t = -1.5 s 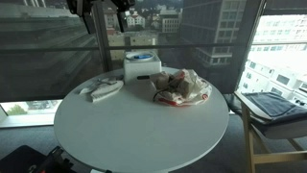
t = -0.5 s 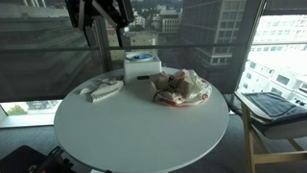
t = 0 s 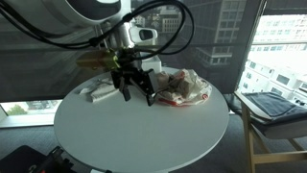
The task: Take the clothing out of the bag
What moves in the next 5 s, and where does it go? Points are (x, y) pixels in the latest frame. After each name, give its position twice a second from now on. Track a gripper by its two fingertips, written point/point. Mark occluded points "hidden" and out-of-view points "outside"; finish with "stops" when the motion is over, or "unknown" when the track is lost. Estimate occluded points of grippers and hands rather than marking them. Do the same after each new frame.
pink cloth garment: (174, 86) (174, 86) (174, 86) (174, 86) (174, 86) (175, 86) (175, 80) (145, 62) (108, 68) (104, 93) (104, 101)
black cable with adapter: (164, 89) (164, 89) (164, 89) (164, 89) (164, 89) (165, 91) (166, 76) (133, 53) (95, 60) (88, 90) (89, 115)
gripper: (151, 104)/(130, 100) (178, 92)/(160, 92) (188, 89)/(173, 89) (188, 86)/(176, 84) (184, 89)/(177, 87) (183, 90)/(179, 89) (178, 67)/(174, 67) (143, 40)/(139, 40) (105, 50)/(100, 48) (95, 80)/(89, 79) (100, 92)/(92, 92)

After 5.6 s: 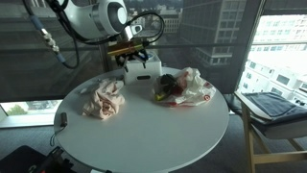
red plush radish with dark leaves: (172, 86) (172, 86) (172, 86) (173, 87) (175, 87) (175, 81) (156, 77) (122, 77) (118, 88) (132, 95) (133, 95)
gripper: (145, 68)/(129, 71) (172, 83)/(157, 84) (180, 93)/(168, 92) (185, 92)/(173, 91) (182, 93)/(176, 92) (179, 84)/(177, 84) (153, 63)/(151, 63) (121, 66)/(119, 66) (117, 82)/(111, 81) (156, 78)/(142, 75) (169, 92)/(155, 91)

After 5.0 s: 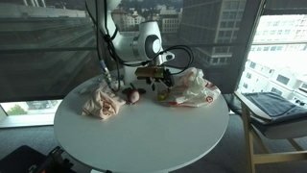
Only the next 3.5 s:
small yellow tub: (163, 96) (163, 96) (163, 96) (163, 96) (166, 94) (148, 72) (121, 78) (117, 95)
gripper: (169, 92)/(155, 91) (171, 96)/(158, 96) (172, 95)/(159, 95) (168, 97)/(161, 97) (170, 95)/(164, 95) (152, 71)/(146, 72) (125, 79)/(118, 79) (122, 83)/(111, 82)

